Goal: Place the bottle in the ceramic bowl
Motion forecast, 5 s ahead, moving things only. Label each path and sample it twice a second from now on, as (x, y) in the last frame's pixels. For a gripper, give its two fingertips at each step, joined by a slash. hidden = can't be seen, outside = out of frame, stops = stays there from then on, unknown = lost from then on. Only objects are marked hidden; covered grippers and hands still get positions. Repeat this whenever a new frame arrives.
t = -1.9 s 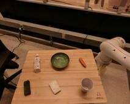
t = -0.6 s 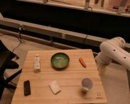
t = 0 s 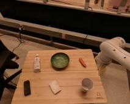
robot's right gripper: (100, 76)/(96, 61) (99, 76)/(95, 61) (97, 76)/(93, 61) (95, 75)/(91, 61) (93, 75)/(90, 61) (91, 75)/(87, 60) (89, 74)/(85, 60) (85, 74)/(81, 59) (83, 73)/(78, 58) (80, 72)/(74, 57) (76, 70)/(70, 57)

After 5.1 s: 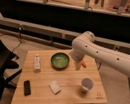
robot's right gripper: (76, 70)/(69, 57) (74, 70)/(66, 56) (70, 69)/(61, 56) (67, 68)/(58, 56) (65, 68)/(56, 56) (62, 67)/(52, 57) (60, 67)/(49, 57) (58, 66)/(48, 57) (56, 66)/(45, 57) (53, 65)/(42, 57) (51, 65)/(39, 57)

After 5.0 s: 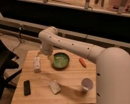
robot's right gripper: (51, 65)/(39, 57) (49, 64)/(36, 58) (48, 64)/(34, 59) (46, 64)/(33, 60) (46, 65)/(33, 60) (46, 66)/(33, 61) (46, 67)/(33, 62) (46, 68)/(34, 63) (46, 68)/(33, 64) (45, 69)/(33, 65) (44, 70)/(32, 66)

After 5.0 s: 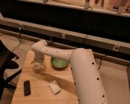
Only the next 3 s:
robot's right gripper: (44, 70)/(32, 66) (44, 70)/(32, 67) (44, 71)/(31, 67) stops

